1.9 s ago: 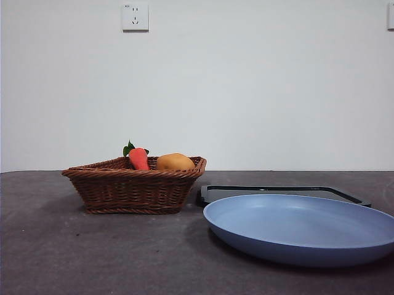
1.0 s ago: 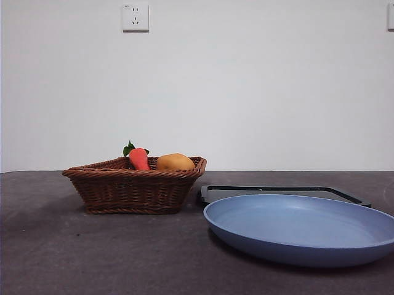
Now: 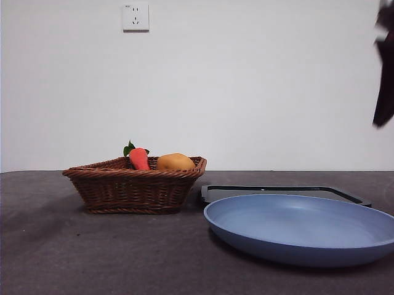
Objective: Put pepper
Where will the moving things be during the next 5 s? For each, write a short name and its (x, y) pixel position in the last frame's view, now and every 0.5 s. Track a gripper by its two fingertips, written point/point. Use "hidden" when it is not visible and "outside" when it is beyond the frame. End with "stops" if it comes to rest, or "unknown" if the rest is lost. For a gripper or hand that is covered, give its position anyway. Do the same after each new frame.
blue plate: (302, 230) (302, 230) (300, 228) (308, 181) (322, 127) (330, 96) (329, 97) (326, 98) (303, 134) (283, 157) (279, 154)
green pepper: hidden hidden hidden hidden hidden hidden hidden (154, 141) (190, 120) (239, 128) (259, 146)
left gripper: outside outside outside outside outside (125, 169)/(151, 168) (126, 186)/(144, 187) (133, 159)/(148, 162) (169, 127)/(185, 129) (213, 137)/(231, 140) (224, 144)/(247, 143)
right gripper: (376, 127)/(393, 123) (355, 208)/(389, 203) (357, 223)/(368, 223) (368, 166)/(377, 166) outside outside outside outside (351, 155)/(360, 159) (347, 152)/(355, 157) (344, 147)/(353, 153)

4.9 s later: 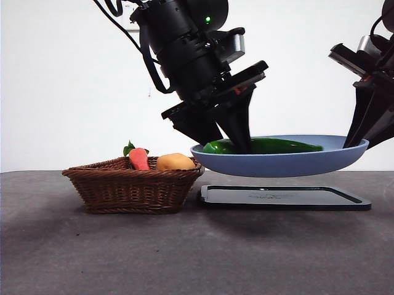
blue plate: (280, 155) (278, 150) (286, 153) (282, 173) (278, 188) stops
green pepper: (259, 147) (259, 140) (277, 147) (274, 168) (272, 183) stops
left gripper: (226, 154)/(249, 155) (216, 109)/(239, 100) outside outside outside outside outside outside outside outside outside
right gripper: (344, 148)/(353, 153) (344, 145)/(352, 151) (341, 150)/(348, 156) (329, 171)/(340, 178) (321, 183)/(340, 191) (326, 18)/(346, 33) outside outside outside outside outside

